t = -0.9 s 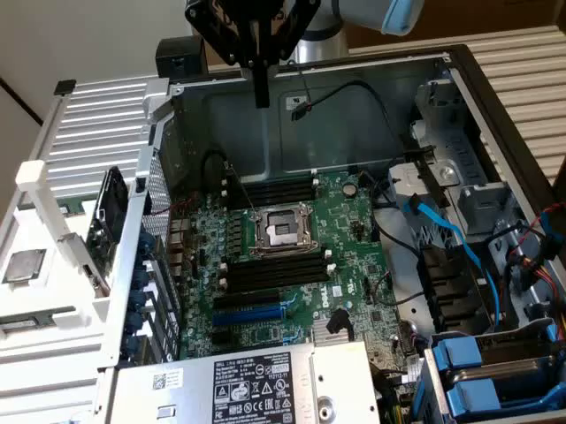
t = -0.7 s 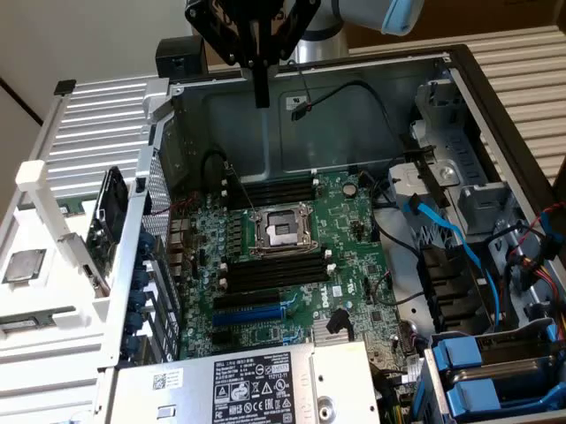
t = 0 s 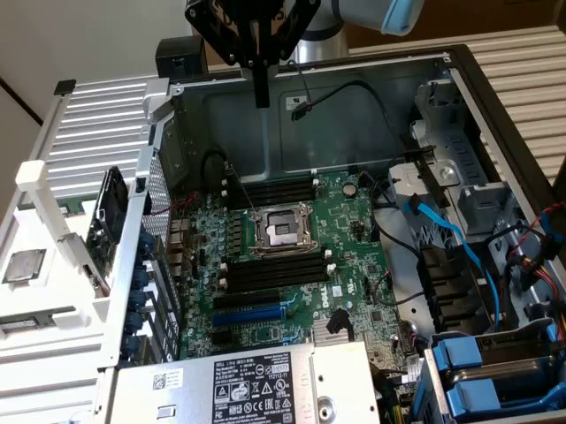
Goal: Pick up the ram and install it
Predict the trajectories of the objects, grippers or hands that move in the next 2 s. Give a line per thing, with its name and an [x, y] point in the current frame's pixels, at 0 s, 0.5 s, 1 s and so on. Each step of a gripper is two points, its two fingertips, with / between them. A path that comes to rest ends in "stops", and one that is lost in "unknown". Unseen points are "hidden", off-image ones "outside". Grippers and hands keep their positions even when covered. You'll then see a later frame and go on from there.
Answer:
black robot gripper: [259, 108]/[266, 107] [256, 102]/[263, 101] [243, 98]/[250, 97] [212, 99]/[219, 98] [182, 100]/[189, 99]

